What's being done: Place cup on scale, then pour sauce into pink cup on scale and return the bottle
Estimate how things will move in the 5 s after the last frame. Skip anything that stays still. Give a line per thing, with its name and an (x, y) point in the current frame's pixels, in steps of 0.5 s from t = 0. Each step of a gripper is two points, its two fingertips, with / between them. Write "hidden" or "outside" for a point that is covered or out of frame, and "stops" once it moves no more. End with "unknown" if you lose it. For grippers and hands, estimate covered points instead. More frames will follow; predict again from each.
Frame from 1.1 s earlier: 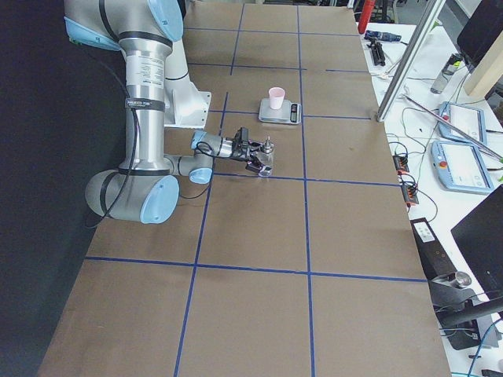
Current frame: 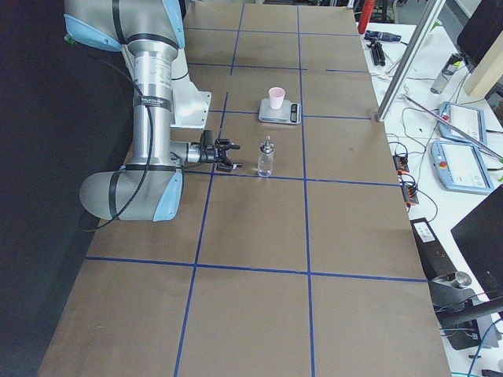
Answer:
black two-finger gripper: (240, 147)/(242, 165) (243, 166)/(246, 185) (263, 185)/(266, 205) (277, 189)/(280, 209) (288, 197)/(293, 218) (301, 217)/(305, 236) (297, 231)/(299, 249) (279, 239)/(279, 257) (262, 247)/(259, 265) (259, 249)/(255, 267) (258, 249)/(255, 267)

